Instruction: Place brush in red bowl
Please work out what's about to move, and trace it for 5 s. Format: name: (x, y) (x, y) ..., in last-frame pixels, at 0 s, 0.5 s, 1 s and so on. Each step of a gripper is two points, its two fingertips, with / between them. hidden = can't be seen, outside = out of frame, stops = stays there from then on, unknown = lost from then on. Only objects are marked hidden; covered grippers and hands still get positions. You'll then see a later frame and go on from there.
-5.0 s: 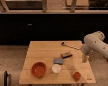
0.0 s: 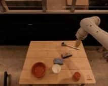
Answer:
robot's right gripper: (76, 46)/(76, 35) (75, 45)/(76, 36) (72, 43)/(72, 36) (70, 41)/(70, 39) (67, 43)/(67, 38) (75, 47)/(76, 36) (77, 47)/(78, 37) (76, 48)/(75, 38) (76, 49)/(74, 39) (76, 49)/(73, 40) (76, 50)/(73, 41)

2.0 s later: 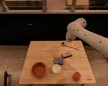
robot's right gripper: (67, 43)/(67, 38) (75, 47)/(76, 36) (77, 47)/(78, 37) (76, 48)/(75, 38) (76, 49)/(74, 39) (76, 49)/(73, 40) (76, 50)/(73, 41) (76, 50)/(72, 42) (75, 52)/(71, 43) (75, 53)/(71, 45) (74, 53)/(70, 45)

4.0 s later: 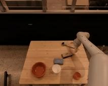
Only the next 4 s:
robot's right gripper: (75, 52)/(71, 43) (75, 53)/(71, 45) (74, 53)/(70, 45) (74, 52)/(71, 46) (73, 50)/(72, 48) (73, 48)/(73, 47) (74, 46)/(74, 46) (74, 44)/(74, 44) (71, 43)/(71, 43)

